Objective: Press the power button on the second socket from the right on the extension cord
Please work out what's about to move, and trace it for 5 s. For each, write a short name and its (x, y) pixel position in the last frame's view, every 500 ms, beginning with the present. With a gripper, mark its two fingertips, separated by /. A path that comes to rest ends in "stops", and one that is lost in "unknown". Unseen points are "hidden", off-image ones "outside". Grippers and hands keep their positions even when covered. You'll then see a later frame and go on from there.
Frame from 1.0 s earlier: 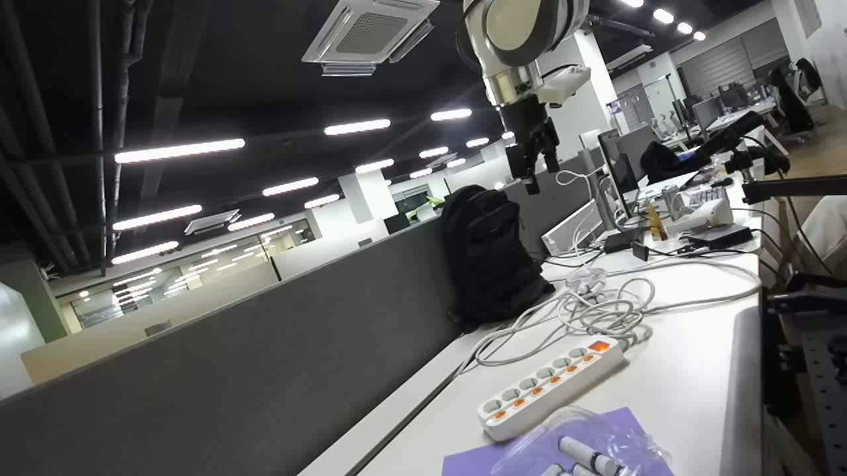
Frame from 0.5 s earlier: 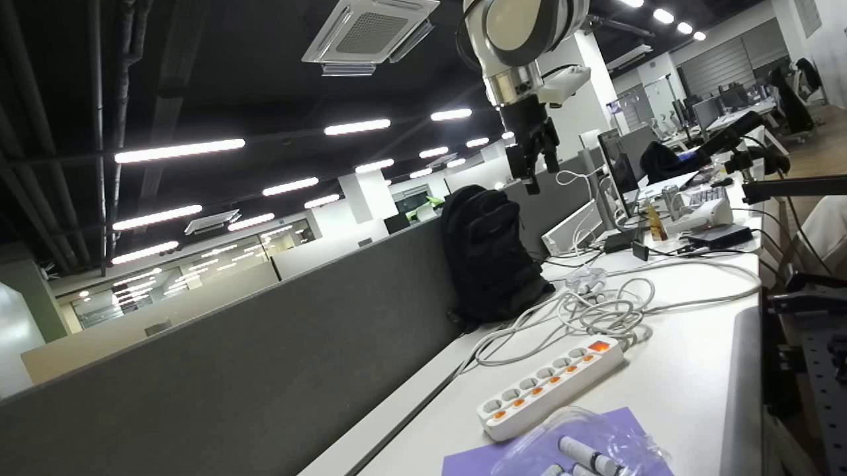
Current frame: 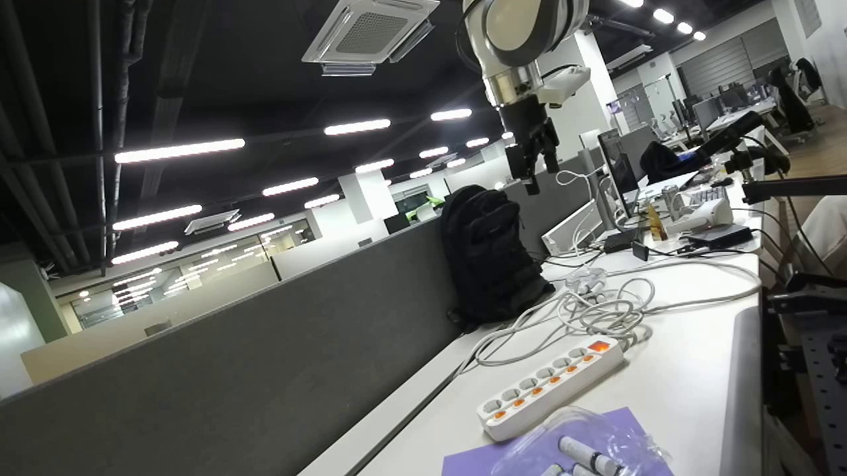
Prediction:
black robot gripper: (533, 193)/(553, 171) (511, 225)/(533, 203) (500, 280)/(523, 259) (532, 323)/(544, 314) (553, 341)/(558, 338) (559, 346)/(563, 343) (567, 355)/(572, 352) (575, 364)/(581, 362) (574, 368)/(580, 366) stops

